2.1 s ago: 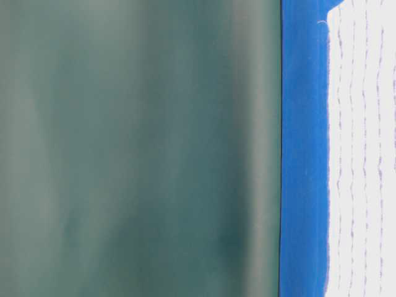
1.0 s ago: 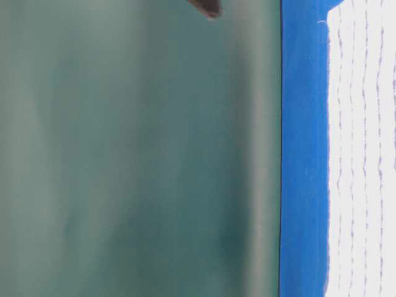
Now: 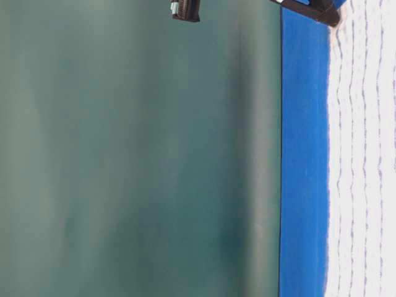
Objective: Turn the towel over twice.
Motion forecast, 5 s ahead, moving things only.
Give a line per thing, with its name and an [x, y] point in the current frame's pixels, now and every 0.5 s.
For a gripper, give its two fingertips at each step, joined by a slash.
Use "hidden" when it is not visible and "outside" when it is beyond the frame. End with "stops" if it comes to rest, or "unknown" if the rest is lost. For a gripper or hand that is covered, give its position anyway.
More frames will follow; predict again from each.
white towel with blue stripes: [368, 150] [366, 152] [345, 154] [283, 155] [216, 154] [231, 150] [283, 150] [337, 153] [362, 155] stops
left gripper: outside [328, 295]/[330, 296] [279, 284]/[282, 288] [175, 255]/[177, 259] [114, 256]/[117, 259] outside outside outside outside outside outside
right gripper: [334, 26]/[339, 20] [331, 27]/[335, 22] [284, 30]/[288, 26] [190, 35]/[193, 31] [123, 30]/[126, 26] outside outside outside outside outside outside

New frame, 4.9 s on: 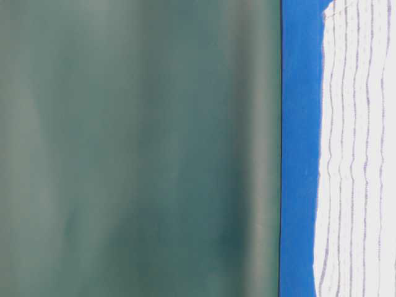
white towel with blue stripes: [363, 154] [363, 154] [363, 154] [363, 154] [363, 154] [363, 154] [362, 153] [344, 152] [295, 148] [236, 141] [212, 137]
left gripper: outside outside outside outside outside [324, 281]/[329, 288] [323, 281]/[328, 286] [280, 269]/[283, 273] [214, 259]/[216, 263] [149, 254]/[152, 258] [120, 260]/[123, 264]
right gripper: outside outside outside outside [258, 21]/[263, 17] [311, 25]/[316, 19] [328, 29]/[332, 24] [294, 26]/[298, 21] [227, 23]/[230, 18] [150, 23]/[153, 19] [101, 12]/[106, 8]

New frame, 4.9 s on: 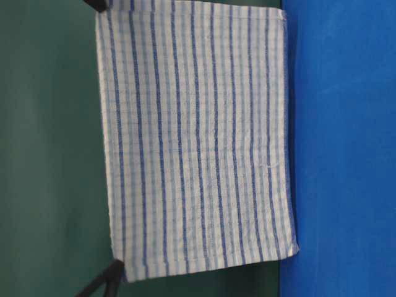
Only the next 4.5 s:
white towel with blue stripes: [198, 136] [261, 140] [318, 147] [351, 151] [360, 151] stops

